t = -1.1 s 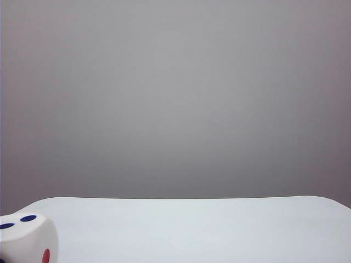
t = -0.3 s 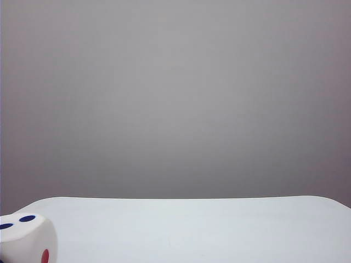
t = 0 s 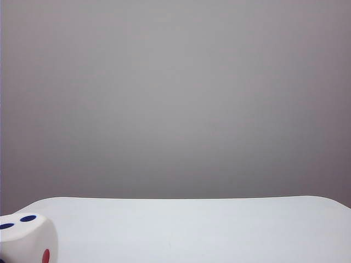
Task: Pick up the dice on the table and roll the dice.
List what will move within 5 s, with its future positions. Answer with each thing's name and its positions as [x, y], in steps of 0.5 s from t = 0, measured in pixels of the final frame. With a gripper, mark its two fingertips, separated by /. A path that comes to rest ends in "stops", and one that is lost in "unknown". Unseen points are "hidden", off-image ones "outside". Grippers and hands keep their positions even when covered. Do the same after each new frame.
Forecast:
white die with blue and red pips: [27, 242] [27, 242] [27, 242] [27, 242] [27, 241] [28, 236] [132, 176] [184, 90] [233, 210] [285, 242] [305, 255]
robot's left gripper: outside outside outside outside outside outside outside outside [6, 41]/[6, 41] [22, 31]/[22, 31] [35, 16]/[35, 16]
robot's right gripper: outside [212, 43]/[212, 43] [88, 123]/[89, 123] [15, 179]/[62, 203] [9, 215]/[57, 241] [27, 217]/[29, 218] [154, 159]/[155, 160] [193, 71]/[194, 71] outside outside outside/[322, 5]

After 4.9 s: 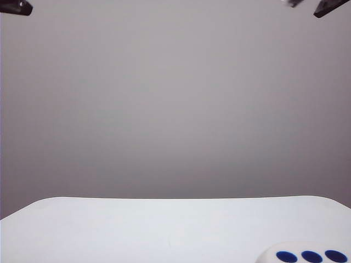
robot's left gripper: [33, 19]/[33, 19] [29, 31]/[29, 31] [22, 20]/[22, 20] [2, 23]/[2, 23] outside outside outside outside outside outside outside
robot's right gripper: outside/[315, 6] outside outside outside outside outside outside outside outside outside outside

